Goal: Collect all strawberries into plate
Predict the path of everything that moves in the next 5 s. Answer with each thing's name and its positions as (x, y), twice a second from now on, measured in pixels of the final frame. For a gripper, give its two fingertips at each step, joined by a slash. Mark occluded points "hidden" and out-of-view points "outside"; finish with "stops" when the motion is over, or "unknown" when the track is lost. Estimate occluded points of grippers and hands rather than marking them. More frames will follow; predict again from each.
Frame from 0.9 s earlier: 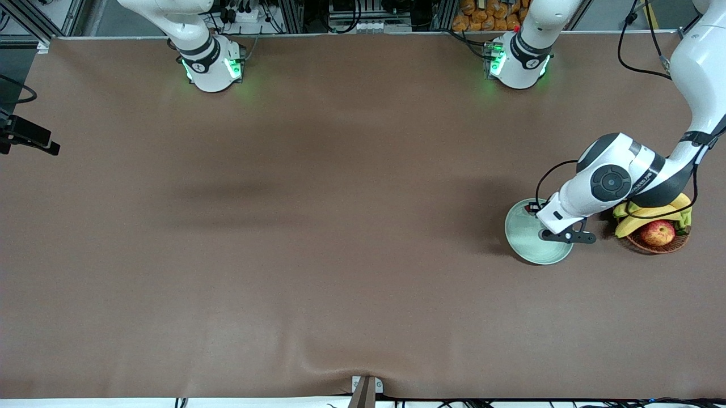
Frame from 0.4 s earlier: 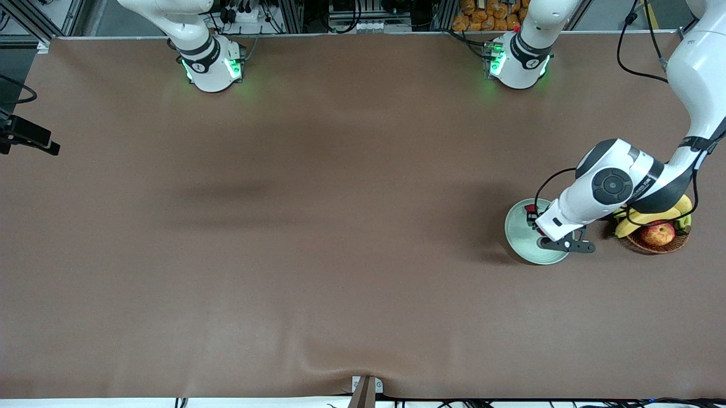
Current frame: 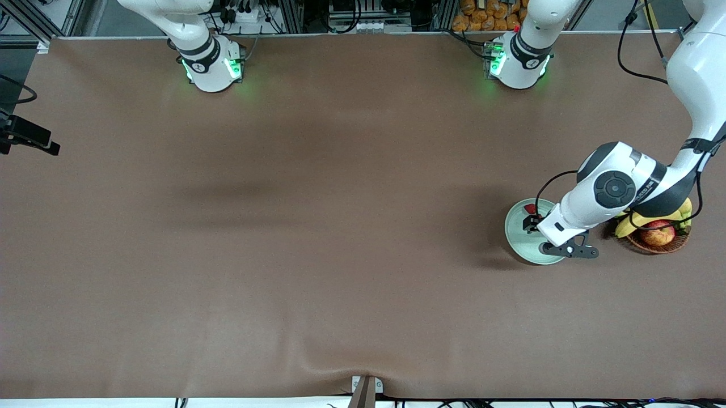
robot's left gripper: (531, 232)/(559, 234) (553, 220)/(594, 222) (567, 197)/(613, 199) (565, 191)/(612, 195) (530, 191)/(577, 193) (487, 202)/(532, 198) (469, 206)/(513, 199) (493, 197)/(537, 187) (568, 172)/(616, 165) (612, 138)/(659, 131) (615, 112)/(662, 104)

